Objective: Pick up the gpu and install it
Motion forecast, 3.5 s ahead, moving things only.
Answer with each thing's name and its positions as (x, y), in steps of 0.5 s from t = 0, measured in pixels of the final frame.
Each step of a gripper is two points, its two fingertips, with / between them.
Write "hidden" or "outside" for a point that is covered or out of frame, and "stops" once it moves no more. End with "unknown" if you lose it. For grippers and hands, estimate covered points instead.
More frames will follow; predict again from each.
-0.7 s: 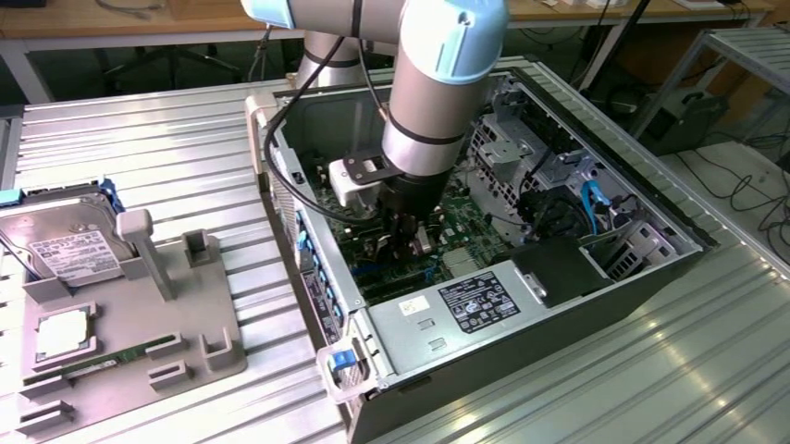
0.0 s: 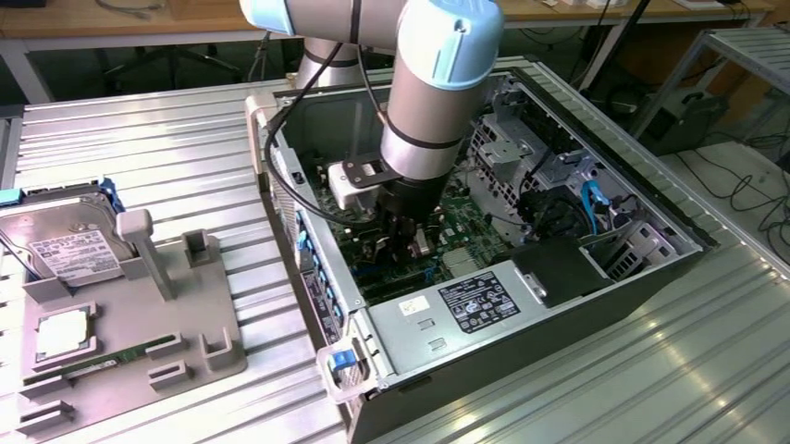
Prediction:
small dark graphics card: (397, 268) (397, 268) (398, 266) (399, 263) (400, 259) (401, 253) (403, 248) (405, 243)
gripper: (386, 253)/(392, 264) (386, 253)/(392, 264) (386, 252)/(392, 265) (386, 244)/(395, 263) (389, 234)/(399, 253) (391, 223)/(402, 243) (393, 220)/(402, 237) (397, 228)/(398, 229)

